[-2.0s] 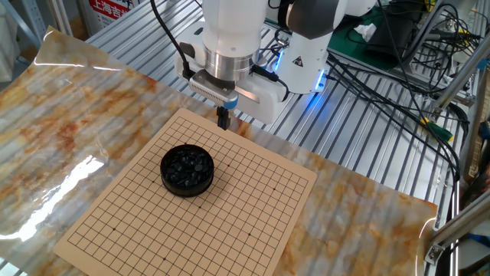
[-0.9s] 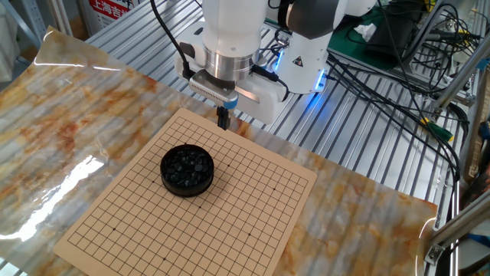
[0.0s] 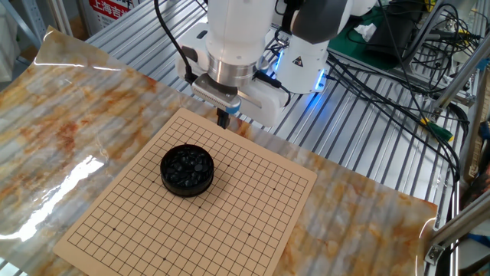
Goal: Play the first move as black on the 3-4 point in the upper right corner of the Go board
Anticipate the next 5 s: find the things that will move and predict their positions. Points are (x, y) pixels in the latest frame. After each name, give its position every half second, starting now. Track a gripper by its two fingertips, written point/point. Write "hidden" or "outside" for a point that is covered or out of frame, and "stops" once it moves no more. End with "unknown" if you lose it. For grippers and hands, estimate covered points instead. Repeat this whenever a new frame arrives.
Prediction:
gripper: (223, 125)/(223, 125) (223, 125)/(223, 125) (223, 125)/(223, 125) (223, 127)/(223, 127) (222, 127)/(222, 127) (215, 132)/(215, 132) (200, 143)/(200, 143) (200, 147)/(200, 147) (199, 148)/(199, 148) (196, 150)/(196, 150) (190, 151)/(190, 151)

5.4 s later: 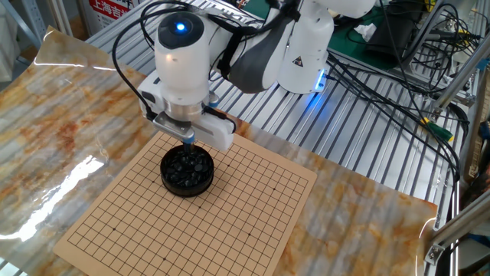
gripper: (189, 150)/(189, 150) (191, 150)/(191, 150) (190, 150)/(190, 150) (189, 152)/(189, 152) (189, 152)/(189, 152) (189, 152)/(189, 152) (189, 152)/(189, 152) (189, 152)/(189, 152) (175, 154)/(204, 171) (176, 164)/(204, 180) (175, 166)/(203, 181)

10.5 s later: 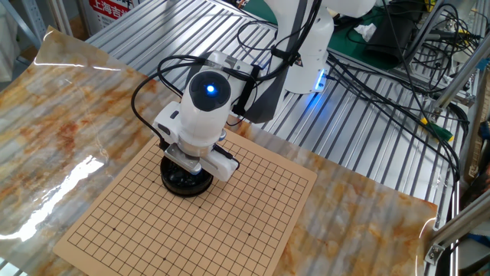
gripper: (188, 168)/(188, 169) (189, 168)/(190, 168) (196, 158)/(197, 159) (200, 152)/(201, 152) (199, 154)/(200, 154) (188, 164)/(189, 164) stops

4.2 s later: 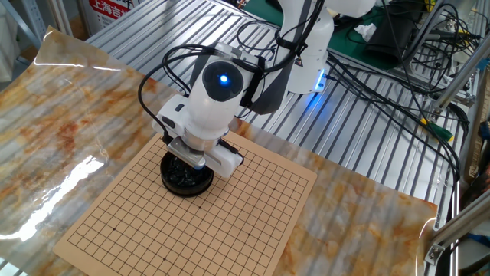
gripper: (186, 166)/(187, 166) (186, 166)/(187, 166) (186, 166)/(187, 166) (186, 166)/(187, 166) (173, 158)/(201, 177) (173, 159)/(201, 177) (172, 159)/(200, 178) (171, 157)/(198, 176) (170, 156)/(197, 176) (163, 155)/(190, 174) (164, 158)/(191, 176)

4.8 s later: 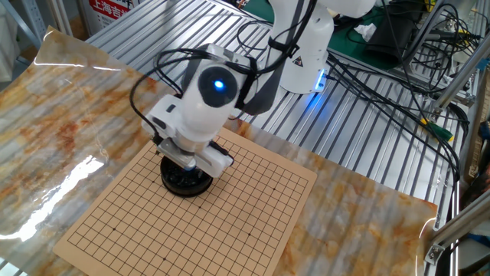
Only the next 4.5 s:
gripper: (160, 154)/(188, 173) (166, 158)/(193, 177) (167, 155)/(194, 174) (169, 156)/(198, 174) stops

